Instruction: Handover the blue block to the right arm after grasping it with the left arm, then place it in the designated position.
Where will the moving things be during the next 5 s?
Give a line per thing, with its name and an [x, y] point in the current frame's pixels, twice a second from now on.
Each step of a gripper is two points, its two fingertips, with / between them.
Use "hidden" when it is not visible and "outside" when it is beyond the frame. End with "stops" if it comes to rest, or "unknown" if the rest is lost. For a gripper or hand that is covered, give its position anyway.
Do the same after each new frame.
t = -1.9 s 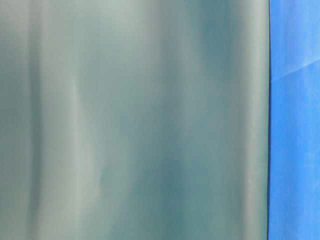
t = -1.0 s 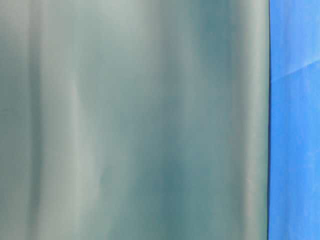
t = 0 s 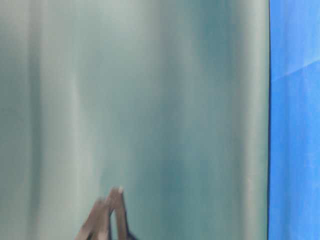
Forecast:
left gripper: [104, 200]/[118, 188] [134, 117]/[143, 121] [199, 119]/[201, 122] [245, 130]/[247, 136] [246, 129]/[248, 135] [246, 128]/[249, 135] [249, 129]/[252, 135] [261, 130]/[263, 136] outside outside outside

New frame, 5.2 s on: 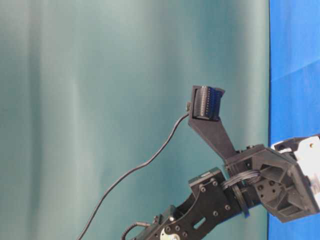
blue block: hidden hidden [286, 155] [244, 157] [201, 160] [173, 160] [172, 159] [164, 159] [136, 174] [144, 200] [141, 201]
left gripper: outside outside [304, 154]/[304, 158] [261, 155]/[262, 160] [219, 156]/[219, 162] [191, 155]/[192, 162] [189, 154]/[191, 161] [180, 153]/[183, 159] [149, 165]/[153, 169] [155, 192]/[159, 195] [151, 192]/[155, 195]

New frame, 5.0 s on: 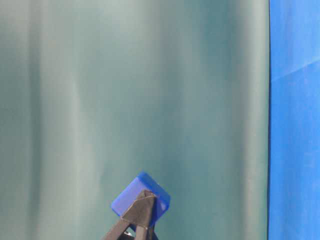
right gripper: outside outside outside [81, 1]/[141, 0] [82, 2]/[142, 0] [83, 3]/[143, 0] [83, 7]/[143, 0] [88, 41]/[147, 29] [98, 120]/[156, 100] [99, 181]/[157, 163] [105, 197]/[160, 180]

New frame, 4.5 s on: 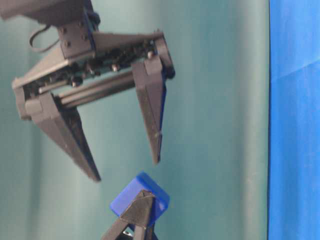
blue block: [140, 201] [138, 201] [136, 201] [134, 200] [133, 200] [130, 202] [129, 140] [118, 80] [107, 59] [99, 48] [103, 43]
left gripper: [150, 193]/[155, 195] [149, 192]/[153, 195] [147, 191]/[152, 195] [145, 191]/[151, 194] [145, 191]/[151, 194] [141, 194]/[148, 193] [133, 198]/[145, 189] stops
right gripper: [98, 181]/[157, 163] [105, 197]/[160, 180] [112, 213]/[164, 197] [116, 223]/[166, 208] [115, 223]/[164, 209] [113, 224]/[162, 211] [115, 164]/[161, 147] [107, 108]/[149, 89] [105, 81]/[123, 68] [107, 61]/[94, 57] [111, 57]/[99, 53]

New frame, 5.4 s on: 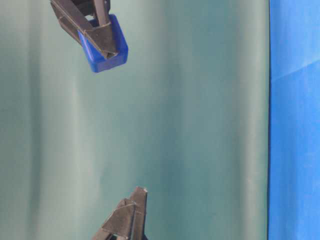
blue block: [103, 43] [103, 43] [102, 43] [137, 27] [153, 18] [159, 19] [190, 40] [265, 88] [319, 115] hidden hidden
left gripper: [130, 200]/[142, 188] [127, 200]/[141, 189] [124, 201]/[139, 190] stops
right gripper: [111, 57]/[99, 53] [111, 56]/[99, 52] [111, 56]/[98, 52] [151, 36]/[136, 37] [167, 26]/[152, 29] [174, 26]/[159, 31] [208, 49]/[190, 52] [286, 98]/[265, 98] [319, 122]/[319, 125] outside outside

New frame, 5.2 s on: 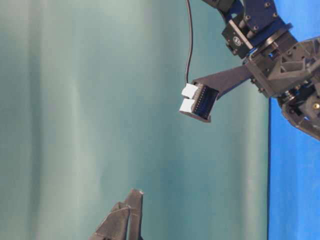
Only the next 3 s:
right gripper: outside outside [289, 130]/[290, 134] [213, 91]/[216, 98] [139, 53]/[145, 62] [132, 53]/[136, 66] [134, 49]/[138, 64]

